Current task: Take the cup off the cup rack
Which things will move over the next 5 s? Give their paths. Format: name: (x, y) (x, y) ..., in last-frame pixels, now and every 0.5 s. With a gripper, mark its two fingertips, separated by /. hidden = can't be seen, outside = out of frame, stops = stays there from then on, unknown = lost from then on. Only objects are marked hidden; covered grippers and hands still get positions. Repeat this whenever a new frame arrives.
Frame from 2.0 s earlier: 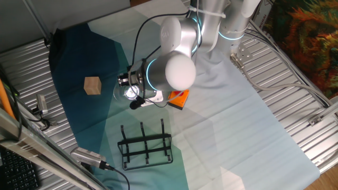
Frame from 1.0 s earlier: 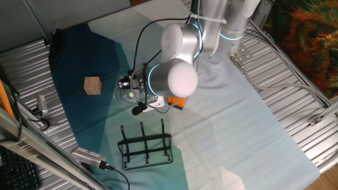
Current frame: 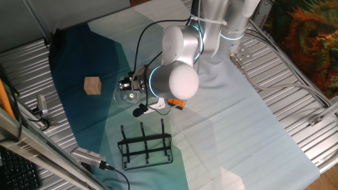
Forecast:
clear glass mug: (127, 95) (134, 95) (140, 95) (147, 96) stops
gripper: (125, 83)/(122, 83) (125, 83)/(122, 84) (126, 84)/(122, 85) (126, 84)/(122, 85) (126, 84)/(122, 85) (127, 86)/(123, 86) (128, 89)/(124, 89) (129, 90)/(124, 90) (130, 90)/(126, 89) stops

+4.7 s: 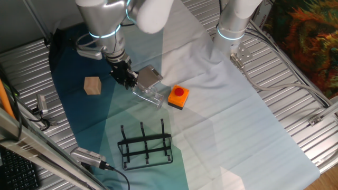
gripper: (132, 90)/(128, 89) (132, 89)/(129, 88) (133, 89)/(129, 88) (133, 87)/(129, 86) (133, 86)/(129, 85) (133, 86)/(129, 85) (133, 86)/(129, 85) (133, 86)/(129, 85) (133, 81)/(129, 80) (136, 75)/(133, 74) (140, 74)/(136, 73)

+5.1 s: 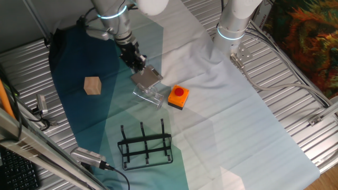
gripper: (141, 73)/(138, 72) (150, 68)/(147, 66) (153, 63)/(149, 61) (155, 63)/(151, 61) (154, 66)/(151, 65) (154, 72)/(150, 71) (152, 75)/(148, 73) (150, 79)/(146, 78) (150, 81)/(146, 80) stops

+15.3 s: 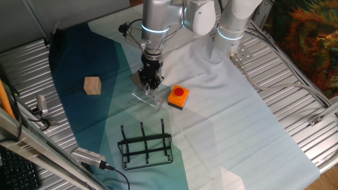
clear glass mug: (147, 98) (147, 98) (146, 98) (144, 98) (142, 97) (137, 97) (135, 94) (133, 93) (130, 93) (128, 92) (127, 92)
gripper: (150, 94)/(147, 92) (150, 93)/(148, 93) (150, 94)/(148, 93) (146, 93)/(144, 92) (145, 90)/(143, 89) (139, 91)/(137, 90) (137, 86)/(135, 85) (134, 84)/(132, 83) (131, 83)/(129, 82) (128, 82)/(126, 81) (127, 82)/(125, 81)

